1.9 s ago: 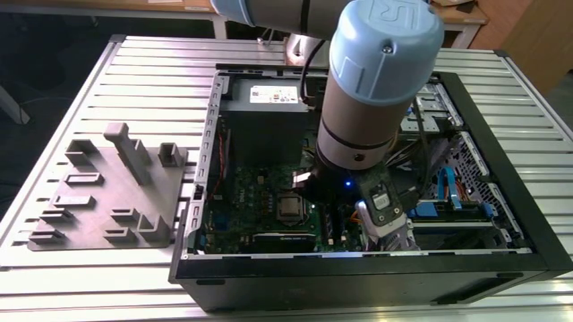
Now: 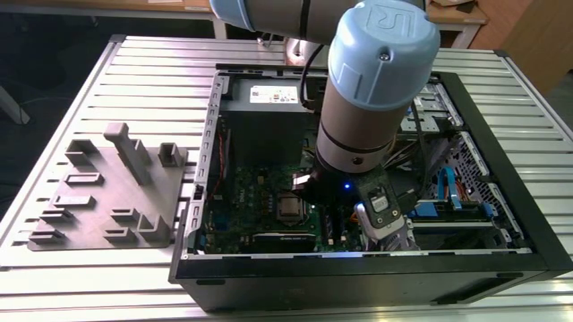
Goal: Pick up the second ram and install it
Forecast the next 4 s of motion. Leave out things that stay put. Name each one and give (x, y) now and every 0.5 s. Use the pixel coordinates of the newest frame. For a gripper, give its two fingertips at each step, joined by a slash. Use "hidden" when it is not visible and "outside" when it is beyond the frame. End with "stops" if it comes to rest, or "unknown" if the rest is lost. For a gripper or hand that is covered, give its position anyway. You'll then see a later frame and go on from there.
gripper: (331, 214)/(331, 214) (331, 215)/(331, 215) (331, 215)/(331, 215) (331, 215)/(331, 215) (332, 213)/(332, 213) (333, 209)/(333, 209) (334, 206)/(334, 206) (334, 204)/(334, 204) (332, 197)/(332, 197)

